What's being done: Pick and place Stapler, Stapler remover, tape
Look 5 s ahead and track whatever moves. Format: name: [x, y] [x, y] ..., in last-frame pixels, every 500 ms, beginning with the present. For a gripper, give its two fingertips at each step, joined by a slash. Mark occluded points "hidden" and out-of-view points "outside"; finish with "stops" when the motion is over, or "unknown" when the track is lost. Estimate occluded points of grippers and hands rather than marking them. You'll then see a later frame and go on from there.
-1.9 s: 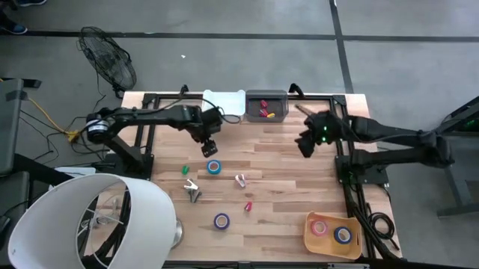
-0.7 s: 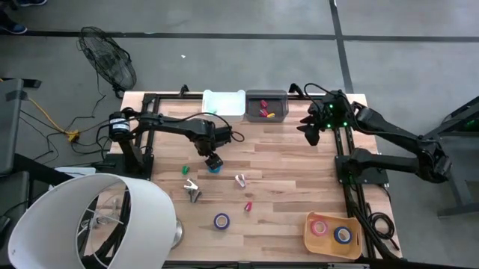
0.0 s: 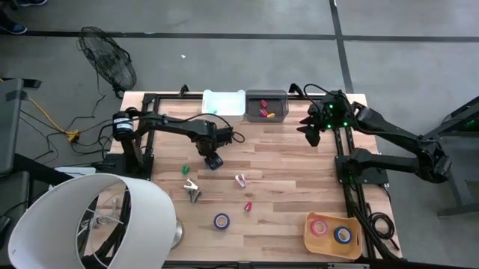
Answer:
light blue tape roll: [214, 167] [213, 164] [234, 149] [265, 116] [277, 106] [278, 107] [279, 108] [280, 109] [285, 110] [301, 116] [320, 138]
robot's left gripper: [207, 155]/[211, 161] [209, 157]/[209, 158] [231, 143]/[232, 144] [262, 109]/[263, 111] [276, 97]/[277, 99] [278, 96]/[278, 98] [278, 97]/[279, 99] [277, 94]/[280, 103] [262, 99]/[265, 112] [242, 109]/[244, 121] [240, 109]/[241, 121]
robot's right gripper: [296, 129]/[299, 123] [297, 129]/[299, 123] [294, 128]/[297, 122] [287, 122]/[286, 114] [283, 117]/[282, 108] [280, 116]/[279, 108] [277, 116]/[277, 114] [277, 117]/[277, 116] [278, 117]/[278, 115] [299, 121]/[299, 120] [320, 147]/[320, 145]

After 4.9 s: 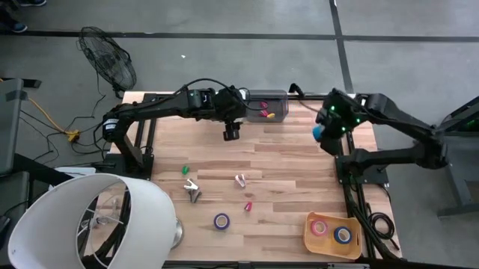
light blue tape roll: [318, 133] [326, 157] hidden hidden hidden hidden hidden hidden [318, 229] stops
robot's left gripper: [240, 109]/[241, 121] [240, 110]/[241, 122] [240, 110]/[241, 123] [241, 110]/[241, 123] [241, 110]/[241, 123] [240, 111]/[240, 123] [238, 112]/[238, 124] [232, 115]/[232, 127] [218, 120]/[217, 132] [215, 120]/[218, 131] [212, 137]/[217, 147]
robot's right gripper: [317, 141]/[317, 140] [328, 165]/[329, 163] [330, 183]/[331, 181] [330, 211]/[330, 209] [329, 230]/[330, 228] [322, 236]/[322, 234] [319, 237]/[320, 232] [323, 239]/[325, 229] [320, 200]/[324, 190] [305, 154]/[309, 145] [293, 128]/[295, 119]

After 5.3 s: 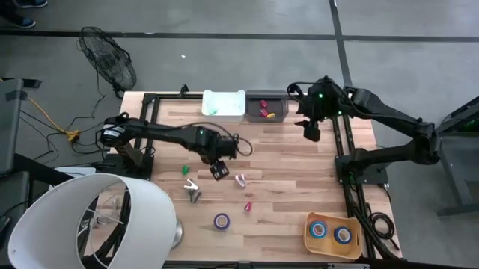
small green cap eraser: [185, 170] [185, 170] [185, 170] hidden hidden hidden hidden hidden hidden [259, 128] [260, 128]
robot's left gripper: [212, 156]/[218, 166] [198, 168]/[208, 174] [185, 164]/[194, 170] [181, 168]/[189, 173] [182, 170]/[189, 174] [183, 170]/[190, 174] [187, 172]/[190, 173] [202, 161]/[204, 163] [237, 135]/[238, 138] [255, 123]/[256, 127] [257, 125]/[258, 128]
robot's right gripper: [295, 124]/[296, 115] [294, 123]/[295, 113] [294, 123]/[295, 114] [294, 123]/[295, 114] [294, 122]/[296, 113] [294, 122]/[296, 113] [294, 122]/[296, 113] [291, 122]/[291, 113] [286, 122]/[285, 112] [277, 128]/[274, 116] [264, 134]/[261, 124]

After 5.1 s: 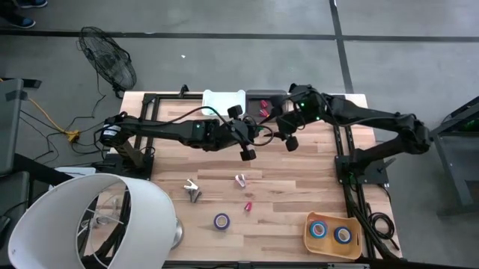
small green cap eraser: [260, 129] [260, 129] [260, 128] [260, 128] [259, 127] [263, 123] [270, 112] [269, 108] hidden hidden hidden
robot's left gripper: [257, 125]/[258, 128] [257, 125]/[258, 128] [258, 125]/[259, 128] [258, 125]/[259, 129] [258, 125]/[260, 130] [255, 125]/[256, 131] [247, 119]/[249, 124] [235, 116]/[237, 120] [236, 112]/[236, 117] [237, 118]/[238, 123] [219, 122]/[221, 126]
robot's right gripper: [263, 136]/[260, 125] [260, 133]/[257, 125] [260, 130]/[259, 126] [260, 129]/[259, 126] [261, 130]/[260, 127] [264, 125]/[264, 123] [271, 112]/[271, 110] [268, 108]/[268, 106] [261, 99]/[262, 97] [266, 97]/[268, 95] [270, 100]/[272, 98]

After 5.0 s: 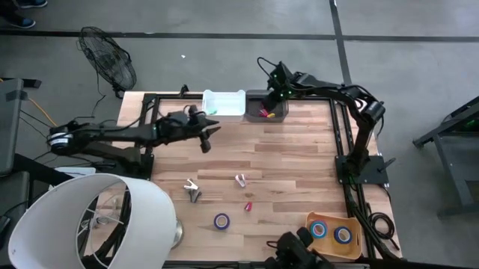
robot's left gripper: [219, 122]/[221, 126] [212, 125]/[214, 129] [213, 126]/[214, 130] [213, 126]/[214, 130] [213, 127]/[215, 132] [211, 139]/[212, 142] [202, 166]/[202, 170] [194, 174]/[193, 179] [190, 175]/[184, 186] stops
robot's right gripper: [270, 100]/[272, 98] [271, 104]/[274, 102] [272, 106]/[276, 103] [270, 105]/[276, 102] [269, 105]/[275, 100] [270, 114]/[275, 108] [276, 121]/[279, 113] stops

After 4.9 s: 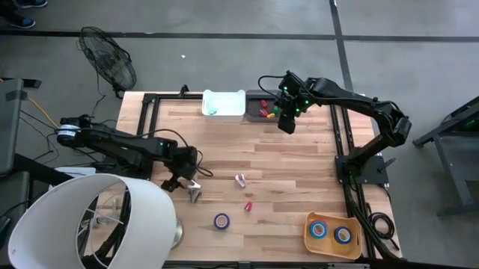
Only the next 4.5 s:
white staple remover: [194, 185] [194, 185] [196, 183] [198, 181] [200, 178] [202, 176] [209, 165] [219, 139] [213, 103] hidden
robot's left gripper: [193, 176]/[184, 188] [195, 179]/[187, 191] [199, 176]/[192, 188] [202, 174]/[196, 187] [203, 173]/[200, 185] [202, 175]/[201, 180] [209, 170]/[209, 174] [219, 138]/[221, 143] [213, 107]/[216, 111] [219, 101]/[222, 104]
robot's right gripper: [278, 123]/[281, 115] [279, 124]/[281, 116] [279, 124]/[281, 116] [279, 124]/[281, 116] [279, 124]/[281, 116] [279, 124]/[281, 116] [282, 120]/[284, 111] [283, 113]/[287, 105] [284, 106]/[289, 98] [284, 104]/[289, 96]

